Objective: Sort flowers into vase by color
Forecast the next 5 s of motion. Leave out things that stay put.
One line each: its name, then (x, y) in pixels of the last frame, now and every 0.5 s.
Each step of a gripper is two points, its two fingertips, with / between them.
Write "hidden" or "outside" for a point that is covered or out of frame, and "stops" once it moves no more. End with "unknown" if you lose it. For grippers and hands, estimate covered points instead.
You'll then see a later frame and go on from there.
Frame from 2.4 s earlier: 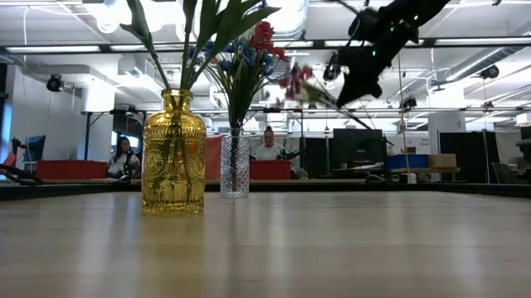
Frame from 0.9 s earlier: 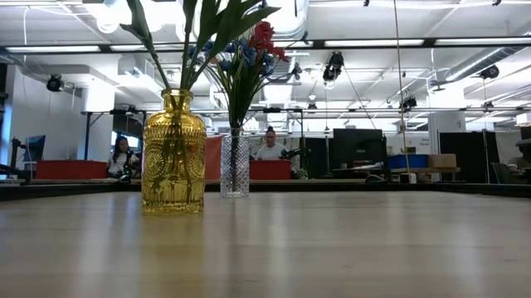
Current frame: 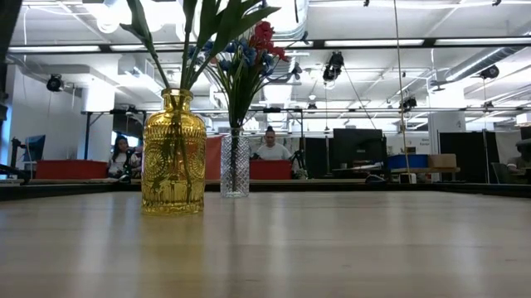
red artificial flower stem: hidden hidden hidden hidden (151, 7) (154, 14) (160, 26) (164, 40) (167, 45) (175, 56) (183, 68)
robot's left gripper: outside outside outside outside outside (172, 7)/(172, 7) (177, 30)/(177, 30) (180, 56)/(180, 56) (189, 66)/(189, 66) (202, 74)/(202, 74) (209, 87)/(209, 87)
robot's right gripper: outside outside outside (317, 24)/(323, 30) (321, 94)/(328, 98) (300, 120)/(306, 125) (259, 147)/(271, 152) (242, 170)/(257, 170) (237, 169)/(253, 170) (233, 173)/(249, 173) (228, 171)/(244, 172)

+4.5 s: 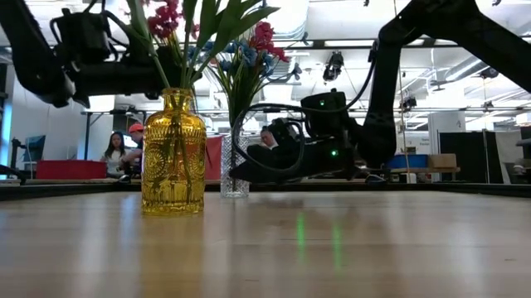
red artificial flower stem: (176, 57) (183, 68) (187, 71) (186, 67) (180, 46) (177, 33) (183, 36) (188, 34) stops
robot's left gripper: (202, 75)/(202, 75) (209, 88)/(209, 88) (217, 87)/(217, 87) (216, 87)/(216, 87) (186, 45)/(186, 45) (197, 31)/(197, 31) (213, 40)/(213, 40) (223, 44)/(223, 44) (231, 55)/(231, 55) (233, 61)/(233, 61) (226, 51)/(226, 51)

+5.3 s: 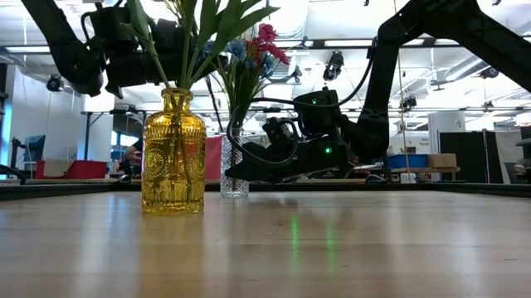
red artificial flower stem: (192, 35) (186, 37) (177, 41) (172, 75) (148, 130) (136, 181) (129, 187) (128, 187) (135, 183) (142, 179) (152, 148)
robot's left gripper: (228, 59)/(228, 59) (221, 63)/(221, 63) (204, 69)/(204, 69) (199, 92)/(199, 91) (140, 156)/(142, 155) (122, 177)/(128, 176) (107, 193)/(117, 193) (97, 187)/(106, 189) (82, 197)/(90, 199) (87, 192)/(87, 192) (160, 121)/(160, 121)

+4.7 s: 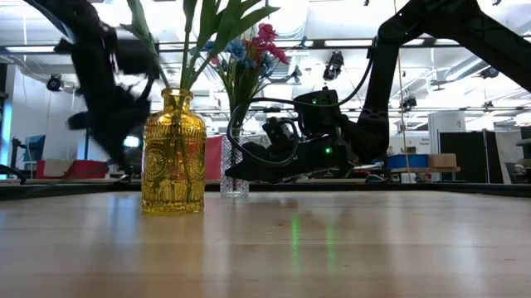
red artificial flower stem: (144, 177) (157, 128) (169, 79) (180, 41) (189, 47) (190, 49) (188, 46) (184, 41) (199, 48) (207, 56) (208, 58)
robot's left gripper: (115, 169)/(115, 169) (169, 97)/(169, 97) (193, 51)/(193, 51) (200, 58)/(200, 58) (213, 66)/(213, 66) (213, 67)/(213, 67) (211, 68)/(211, 68) (207, 60)/(207, 60) (221, 71)/(221, 71) (227, 87)/(227, 87) (226, 89)/(227, 89)

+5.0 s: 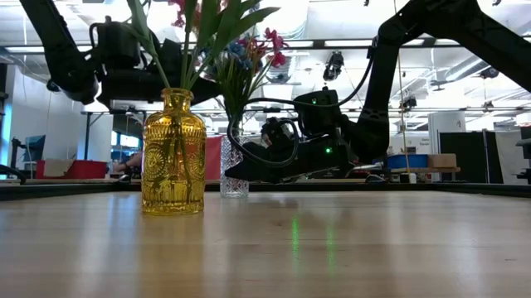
red artificial flower stem: (208, 58) (212, 55) (215, 55) (216, 53) (216, 52) (216, 53) (216, 53) (216, 52) (217, 51) (225, 57) (230, 66)
robot's left gripper: (226, 89)/(227, 89) (223, 86)/(226, 82) (219, 73)/(221, 71) (220, 70)/(221, 68) (211, 67)/(214, 61) (204, 48)/(207, 43) (218, 50)/(222, 46) (219, 47)/(220, 46) (223, 52)/(223, 52) (227, 65)/(227, 64) (226, 76)/(226, 76)

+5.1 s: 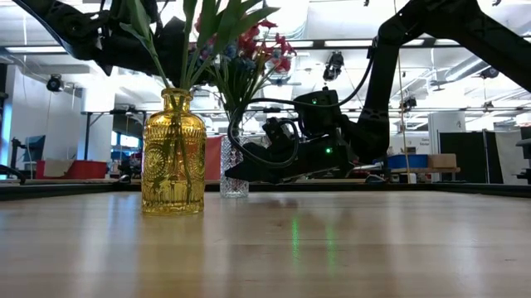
robot's left gripper: (226, 77)/(226, 77) (221, 89)/(221, 89) (218, 85)/(219, 83) (207, 79)/(208, 75) (183, 78)/(184, 74) (171, 81)/(170, 73) (150, 55)/(141, 47) (126, 44)/(122, 41) (110, 30)/(110, 30) (109, 36)/(109, 36) (112, 47)/(112, 47)
robot's right gripper: (230, 176)/(242, 177) (230, 176)/(242, 177) (230, 176)/(242, 176) (229, 178)/(245, 179) (229, 173)/(245, 176) (244, 161)/(258, 165) (291, 119)/(300, 124) (369, 51)/(361, 68) outside/(381, 19) outside/(395, 15) (445, 17)/(415, 31)

